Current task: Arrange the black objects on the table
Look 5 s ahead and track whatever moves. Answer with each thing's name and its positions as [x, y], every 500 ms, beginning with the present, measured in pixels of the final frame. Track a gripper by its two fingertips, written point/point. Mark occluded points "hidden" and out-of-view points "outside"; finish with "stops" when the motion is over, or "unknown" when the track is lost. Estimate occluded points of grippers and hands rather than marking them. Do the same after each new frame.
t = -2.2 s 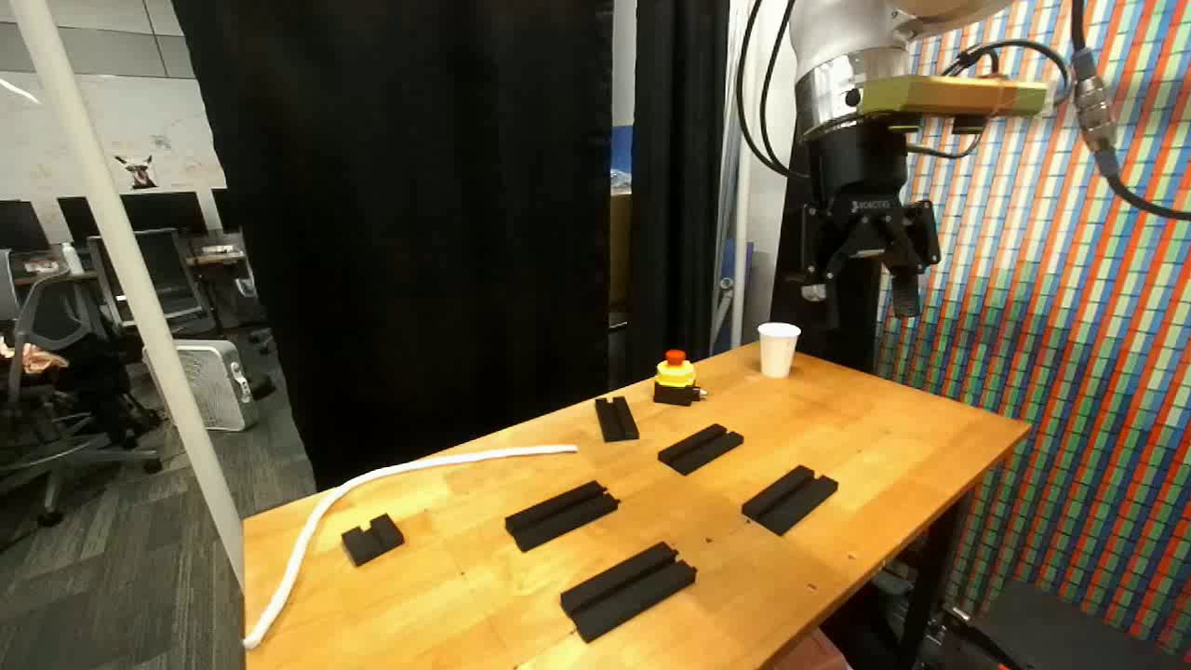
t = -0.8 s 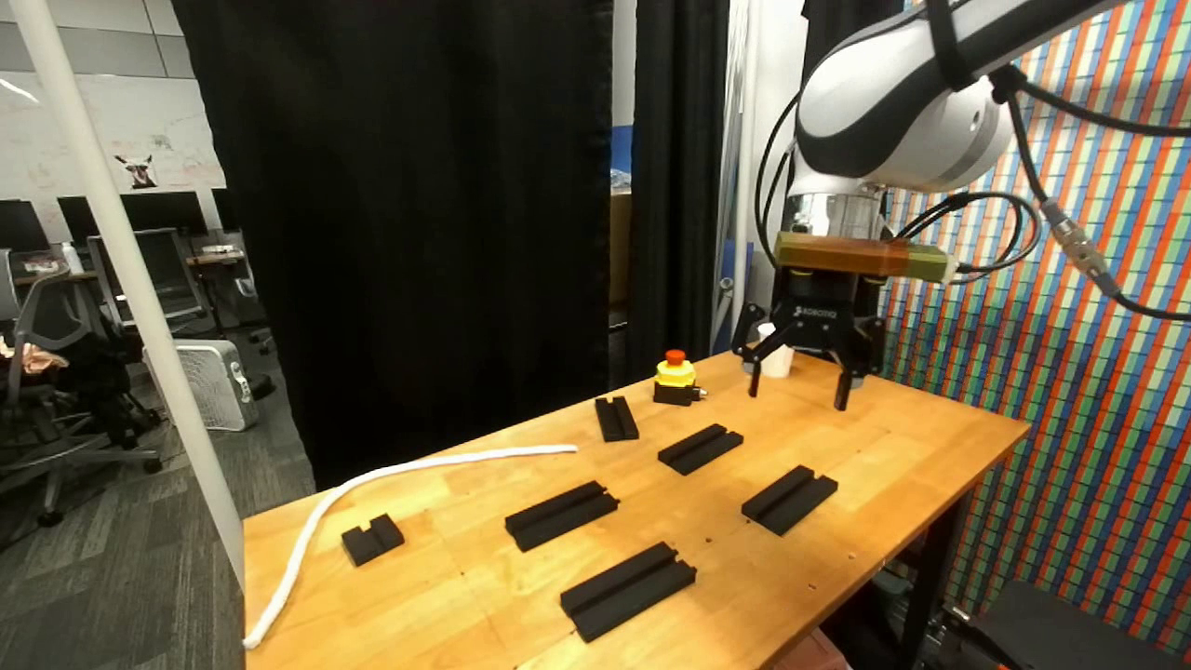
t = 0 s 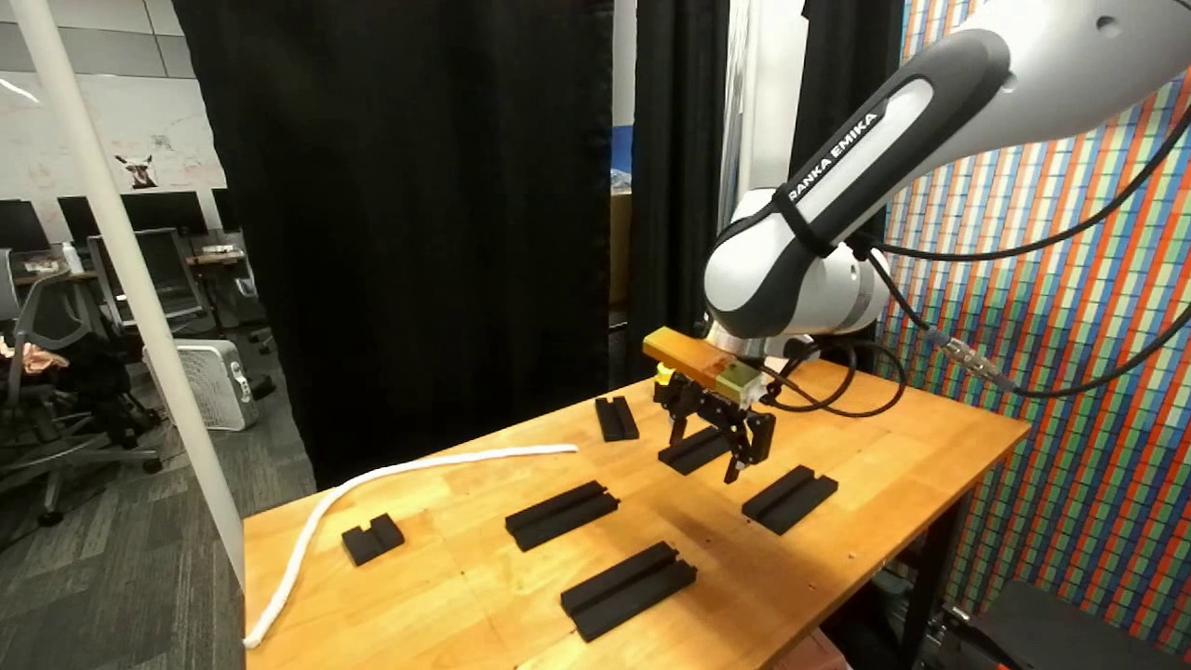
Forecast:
black grooved track piece: [700, 448] [700, 448] [700, 448] [700, 448] [700, 448] [700, 448] [700, 448] [699, 448] [692, 448] [672, 451] [647, 463]
gripper: [729, 478]/[677, 444] [746, 476]/[708, 441] [733, 432]/[701, 403] [717, 431]/[680, 408] [705, 441]/[665, 421] [698, 457]/[658, 438] [697, 466]/[658, 446] [697, 468]/[659, 447] [691, 469]/[663, 453] [661, 469]/[634, 452] [634, 480]/[607, 461]

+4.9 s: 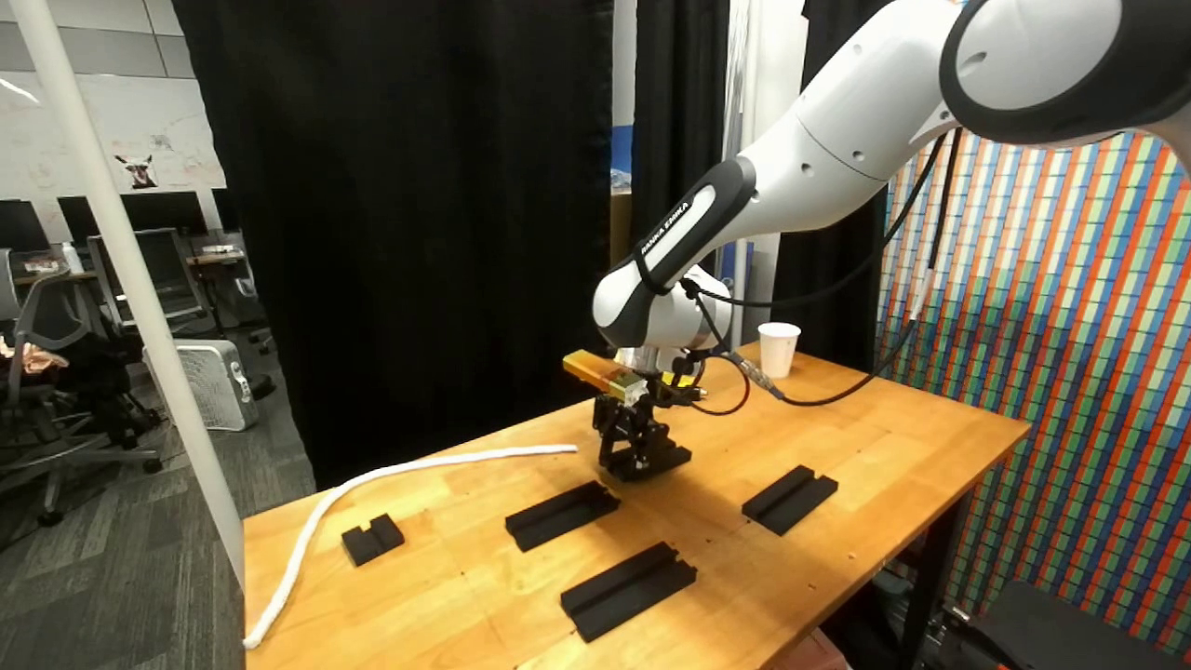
gripper: [634, 478]/[608, 460] [631, 485]/[605, 466] [625, 497]/[600, 477] [624, 498]/[599, 478] [624, 498]/[600, 478] [624, 498]/[600, 478] [626, 497]/[602, 477] [634, 500]/[610, 481] [633, 500]/[609, 481] [628, 502]/[602, 483] [621, 501]/[597, 482]

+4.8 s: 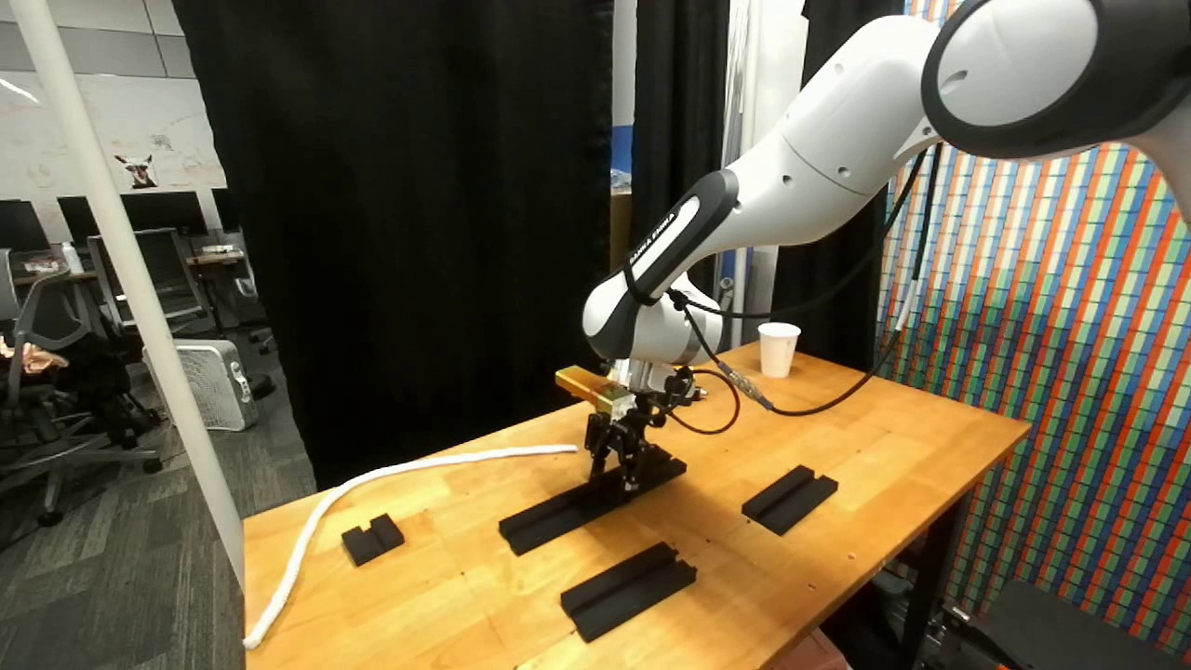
gripper: [623, 501]/[598, 482] [619, 502]/[595, 483] [616, 504]/[592, 484] [613, 506]/[588, 486] [618, 506]/[584, 480] [641, 464]/[603, 440] [752, 458]/[702, 436] [829, 504]/[768, 481] [833, 513]/[774, 486] [825, 503]/[770, 473] [827, 512]/[770, 484]

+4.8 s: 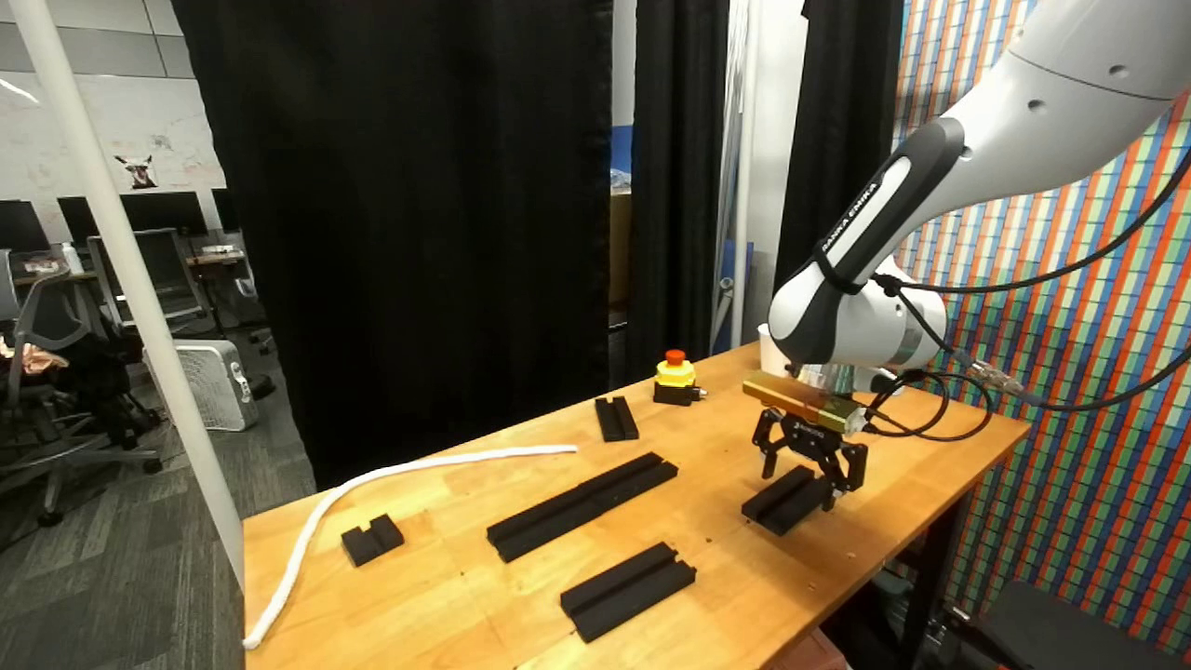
black grooved track piece: [789, 499] [789, 499] [789, 499] [783, 496] [772, 482] [757, 451] [730, 434] [712, 431] [697, 432] [694, 447] [691, 448]
gripper: [826, 508]/[770, 479] [823, 511]/[767, 485] [816, 507]/[761, 483] [806, 508]/[761, 488] [795, 498]/[757, 480] [780, 467]/[744, 450] [752, 442]/[720, 427] [726, 436]/[697, 421] [714, 440]/[687, 425] [709, 453]/[683, 438] [704, 455]/[679, 440]

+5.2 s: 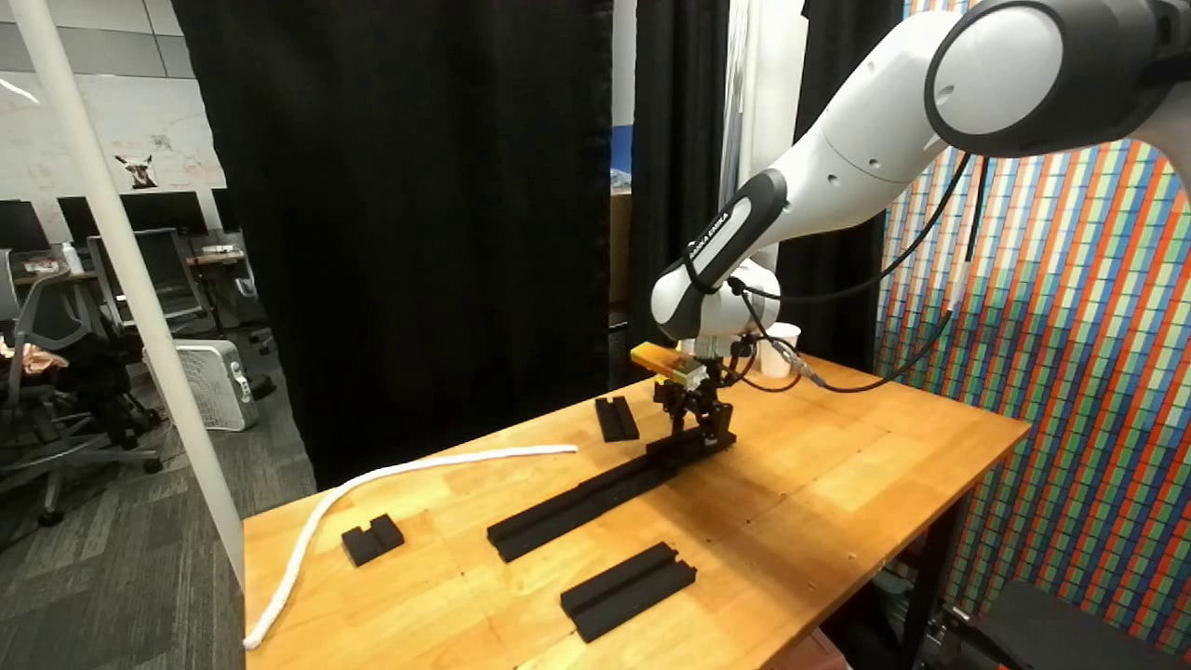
black grooved track piece: [629, 480] [629, 480] [627, 482] [623, 484] [617, 485] [610, 488] [605, 489] [603, 490] [597, 491] stops
black grooved track piece: [543, 527] [543, 527] [542, 527] [537, 529] [530, 531] [522, 535] [518, 537] [515, 538] [509, 539] stops
black grooved track piece: [690, 448] [698, 447] [702, 450] [695, 452] [690, 453] [682, 454] [676, 454] [671, 454] [666, 454] stops
gripper: [706, 454]/[680, 439] [712, 453]/[687, 438] [715, 459]/[690, 444] [711, 458]/[685, 444] [706, 461]/[680, 446] [696, 461]/[670, 446] [689, 460]/[664, 445] [687, 459]/[662, 444] [678, 460]/[652, 444] stops

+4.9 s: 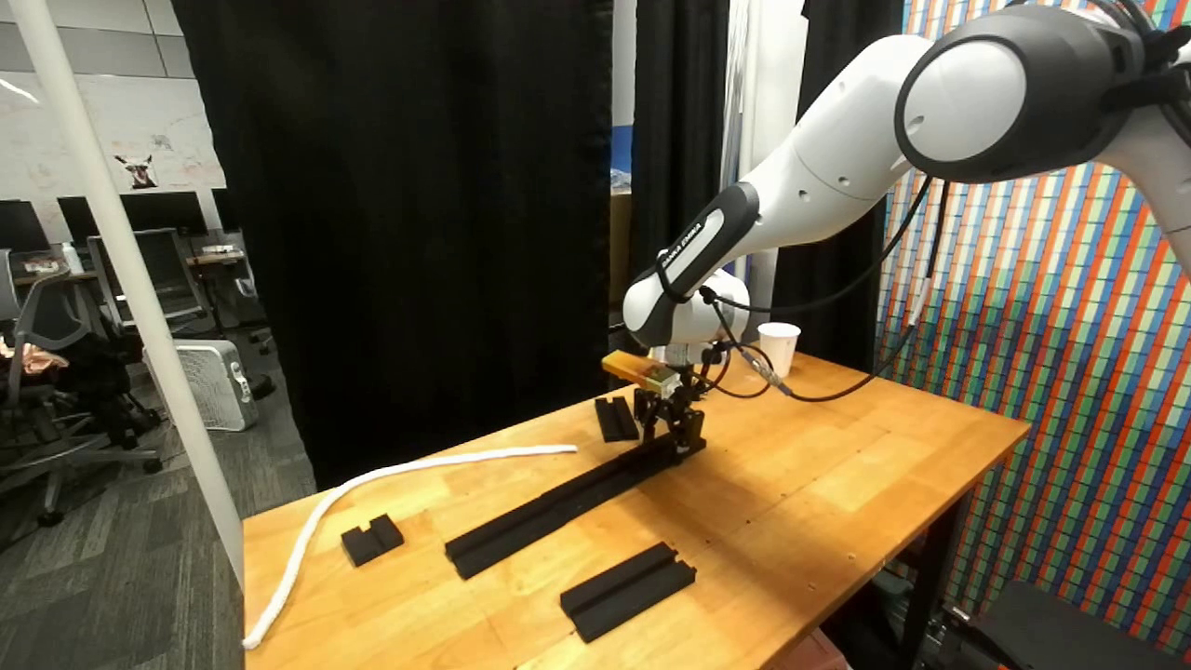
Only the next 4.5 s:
gripper: [677, 462]/[651, 447] [671, 465]/[644, 450] [670, 465]/[644, 451] [671, 469]/[636, 450] [654, 472]/[616, 452] [616, 472]/[574, 452] [614, 472]/[564, 458] [699, 412]/[636, 414] [780, 379]/[711, 391] [874, 373]/[801, 382]

